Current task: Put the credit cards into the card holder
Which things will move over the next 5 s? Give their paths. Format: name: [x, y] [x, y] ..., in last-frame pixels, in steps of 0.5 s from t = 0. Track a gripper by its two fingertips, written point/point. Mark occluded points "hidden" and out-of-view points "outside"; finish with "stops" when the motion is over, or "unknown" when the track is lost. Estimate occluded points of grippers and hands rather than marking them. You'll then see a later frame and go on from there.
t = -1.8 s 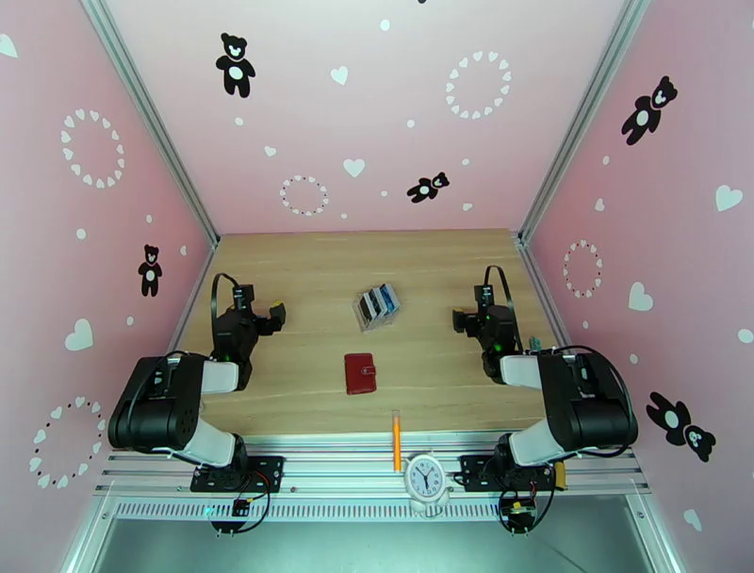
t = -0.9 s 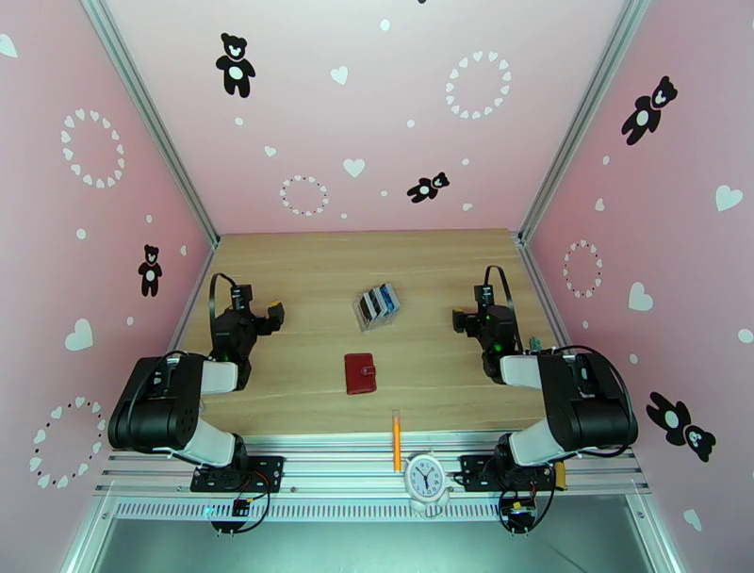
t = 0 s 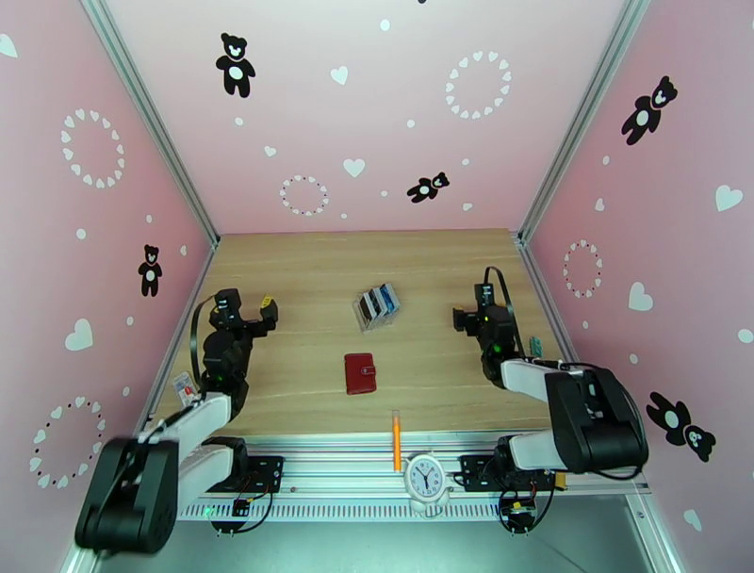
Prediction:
left gripper: [224, 305]/[270, 301] [258, 321]/[292, 319] [292, 337]/[314, 337] [326, 353]/[336, 355] [345, 358]/[348, 362] stops
right gripper: [456, 312]/[495, 314] [432, 331]/[465, 325] [408, 349]/[434, 336] [384, 368]/[404, 347] [358, 374]/[371, 353] [355, 377]/[365, 361] [355, 377]/[364, 363] [358, 376]/[364, 366] stops

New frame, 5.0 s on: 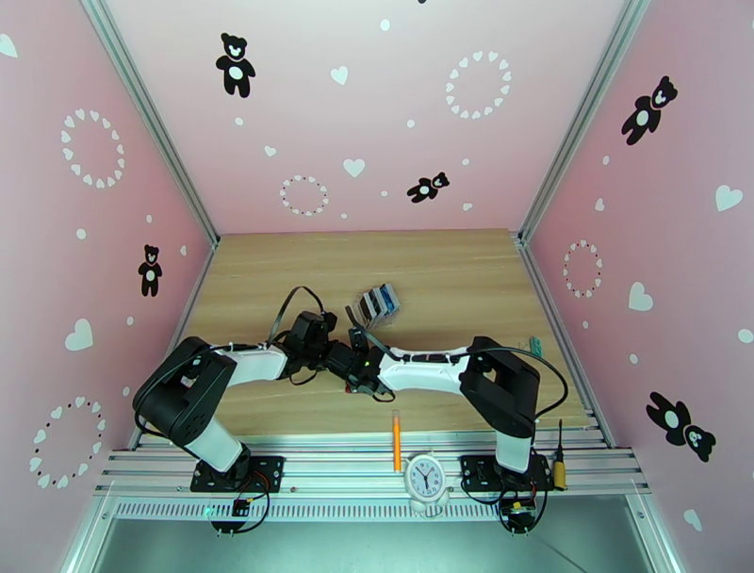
right gripper: [360, 373]/[363, 368] [364, 371]/[366, 367] [367, 370]/[370, 366] [372, 370]/[374, 367] [375, 371]/[378, 367] [379, 371]/[381, 368] [377, 371]/[379, 367] [373, 366]/[375, 362] [363, 362]/[363, 359] [360, 366]/[360, 363] [366, 369]/[366, 366]

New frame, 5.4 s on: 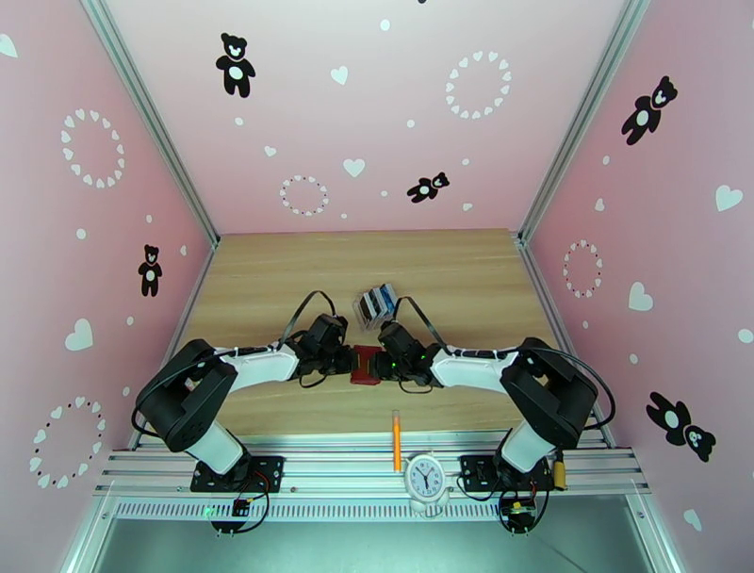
left gripper: [358, 360]/[359, 363] [359, 361]/[360, 364] [362, 362]/[363, 366] [362, 363]/[363, 367] [362, 363]/[363, 367] [362, 363]/[363, 367] [360, 363]/[362, 367] [356, 365]/[357, 368] [356, 370]/[356, 373] [360, 375]/[360, 379] [361, 374]/[361, 377]
right gripper: [369, 368]/[369, 364] [370, 367]/[370, 363] [372, 368]/[372, 362] [373, 367]/[375, 360] [373, 366]/[374, 360] [372, 366]/[373, 360] [370, 361]/[371, 356] [366, 358]/[367, 353] [361, 355]/[362, 350] [358, 352]/[359, 347] [355, 351]/[358, 347]

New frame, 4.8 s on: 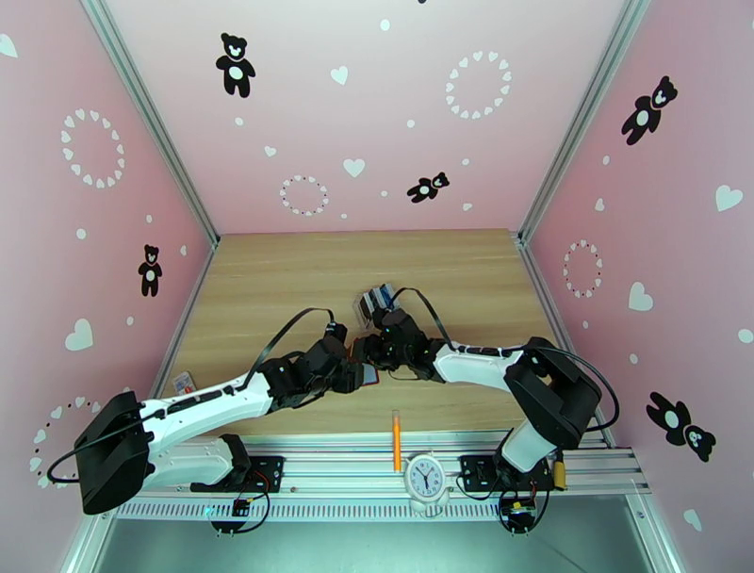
red card holder wallet: [364, 362] [364, 362] [361, 364] [359, 365] [361, 364] [361, 365] [357, 366] [352, 368] stops
left gripper: [362, 374]/[362, 377] [361, 374]/[361, 377] [353, 375]/[353, 379] [351, 376]/[351, 380] [351, 375]/[351, 379] [349, 376]/[349, 380] [345, 378]/[345, 382] [340, 380]/[340, 384] [334, 382]/[334, 385] [326, 379]/[326, 383] [326, 377]/[326, 381]
right gripper: [357, 351]/[359, 347] [353, 351]/[355, 347] [351, 351]/[354, 347] [351, 351]/[353, 346] [353, 352]/[355, 347] [357, 355]/[359, 351] [353, 358]/[354, 353] [341, 360]/[342, 355] [332, 361]/[334, 357] [333, 364]/[334, 360] [337, 366]/[338, 361]

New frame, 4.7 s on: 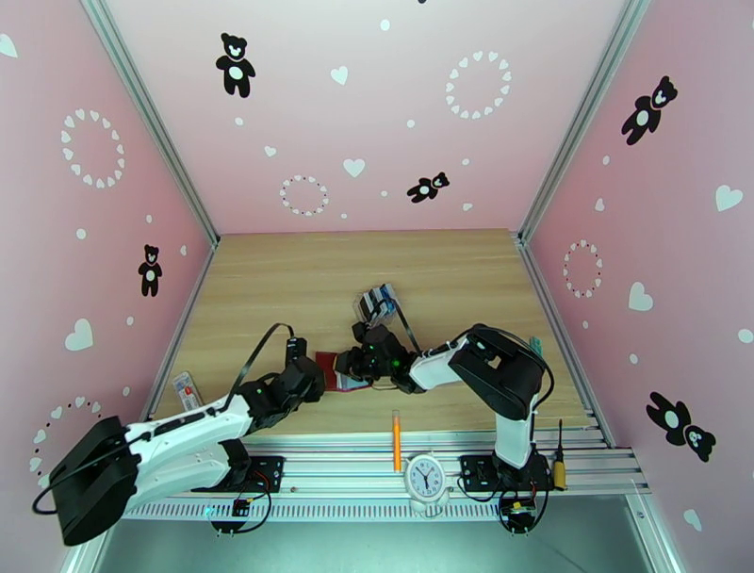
red card holder wallet: [344, 371] [349, 371] [354, 371] [359, 370] stops
left gripper: [323, 378]/[323, 382] [328, 377]/[328, 380] [334, 375]/[334, 378] [339, 373]/[339, 376] [342, 371]/[342, 374] [345, 369]/[345, 372] [347, 368]/[347, 372] [351, 373]/[351, 377] [355, 378]/[355, 381] stops
right gripper: [333, 366]/[335, 361] [339, 366]/[340, 361] [345, 366]/[346, 362] [351, 367]/[352, 362] [352, 364]/[353, 359] [354, 361]/[355, 356] [359, 359]/[360, 354] [363, 358]/[364, 354] stops

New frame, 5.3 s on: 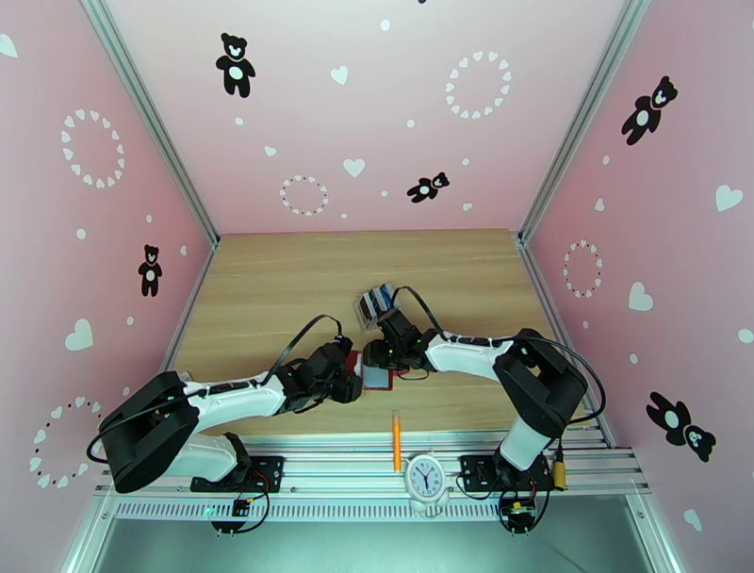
right gripper: [363, 358]/[364, 354] [360, 359]/[361, 355] [357, 359]/[359, 354] [356, 357]/[357, 352] [355, 355]/[356, 351] [357, 351]/[359, 347] [358, 353]/[359, 348] [355, 354]/[356, 349] [350, 353]/[351, 348] [343, 353]/[344, 348] [340, 349]/[341, 344]

